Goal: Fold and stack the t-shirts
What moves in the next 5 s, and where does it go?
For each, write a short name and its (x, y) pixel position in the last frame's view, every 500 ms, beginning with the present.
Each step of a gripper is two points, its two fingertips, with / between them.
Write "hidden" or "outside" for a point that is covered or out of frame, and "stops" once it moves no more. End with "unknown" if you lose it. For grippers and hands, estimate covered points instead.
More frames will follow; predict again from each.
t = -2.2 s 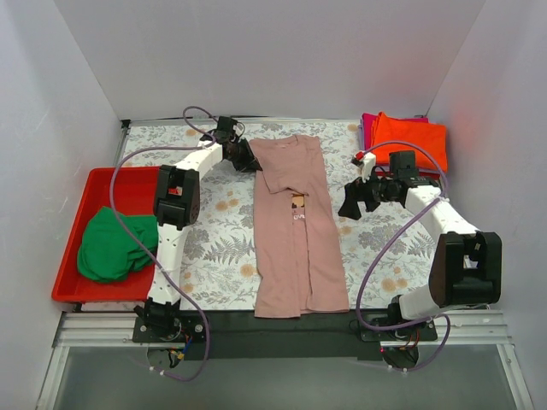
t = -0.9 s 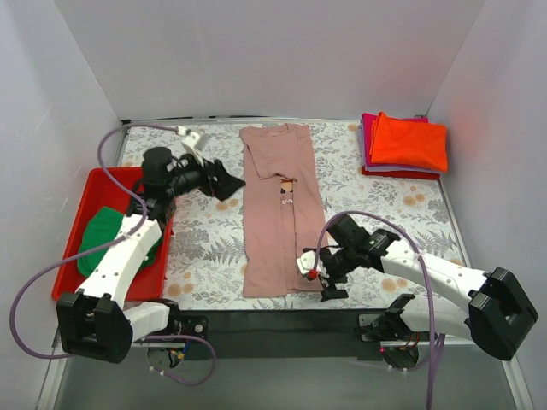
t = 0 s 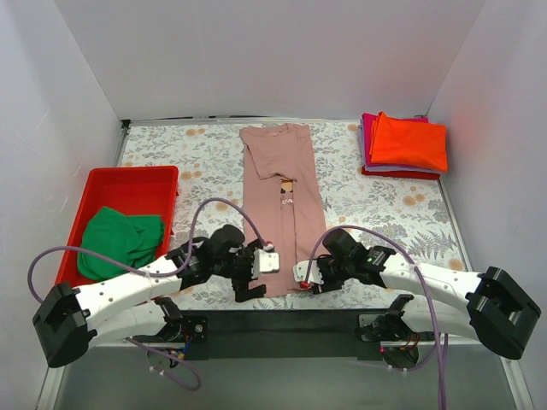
dusty pink t-shirt: (284, 211) (284, 211) (285, 212) (285, 212) (285, 212) (285, 212) (285, 207) (285, 193) (284, 182) (284, 178) (283, 176)
robot's left gripper: (263, 265)/(264, 296) (263, 280)/(263, 307) (264, 283)/(264, 307) (269, 275)/(270, 299) (270, 280)/(270, 303) (273, 287)/(273, 290) (273, 282)/(273, 285) (270, 219)/(271, 221) (265, 182)/(267, 184) (264, 173)/(265, 175) (251, 148)/(265, 159)
robot's right gripper: (318, 285)/(315, 271) (319, 280)/(319, 277) (321, 281)/(321, 279) (323, 283)/(323, 282) (323, 283)/(323, 282) (323, 282)/(323, 282) (322, 271)/(322, 271) (322, 221)/(322, 221) (314, 184)/(314, 183) (311, 172)/(311, 171) (307, 167)/(321, 147)

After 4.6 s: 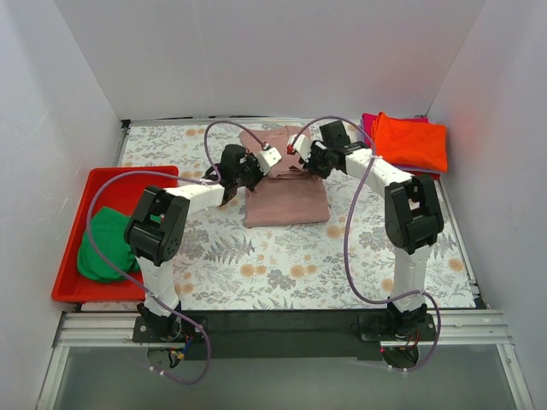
dusty pink t-shirt: (284, 177) (282, 176) (281, 175) (280, 174) (280, 175) (294, 227) (295, 218) (295, 207) (294, 199) stops
robot's left gripper: (264, 173)/(265, 175) (251, 148)/(265, 159) (261, 209)/(266, 228) (262, 210)/(266, 228) (262, 218)/(262, 220) (273, 274)/(273, 277) (270, 243)/(270, 245) (268, 187)/(269, 190) (261, 180)/(263, 182) (240, 150)/(261, 159) (254, 194)/(266, 192)
robot's right gripper: (311, 172)/(311, 171) (307, 167)/(321, 147) (313, 210)/(311, 184) (316, 221)/(314, 197) (313, 212)/(313, 211) (329, 273)/(329, 273) (327, 228)/(327, 228) (323, 181)/(323, 181) (316, 173)/(316, 173) (310, 169)/(325, 150) (317, 184)/(333, 175)

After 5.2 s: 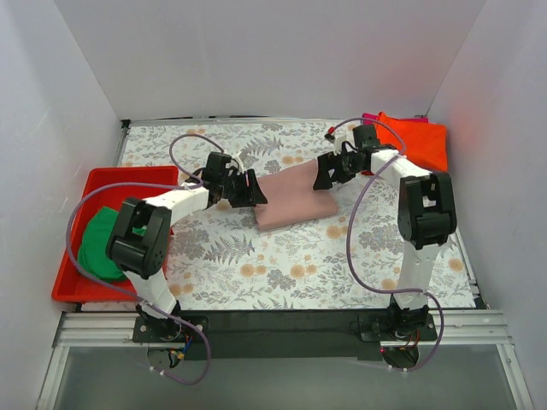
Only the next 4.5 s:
dusty pink t-shirt: (291, 196) (291, 196) (291, 197) (323, 171) (353, 135) (379, 121) (393, 126) (402, 131) stops
robot's left gripper: (255, 203)/(267, 201) (254, 214)/(264, 210) (250, 214)/(262, 210) (218, 207)/(234, 207) (216, 217)/(232, 218) (216, 217)/(232, 218) (216, 218)/(233, 220) (216, 218)/(233, 220) (204, 207)/(228, 205) (172, 197)/(199, 185)
robot's right gripper: (314, 187)/(331, 180) (304, 189)/(318, 186) (308, 193)/(308, 193) (340, 154)/(340, 154) (368, 119)/(368, 119) (400, 103)/(400, 103) (420, 110)/(420, 110) (422, 123)/(450, 109) (397, 136)/(426, 123) (413, 170)/(449, 169)

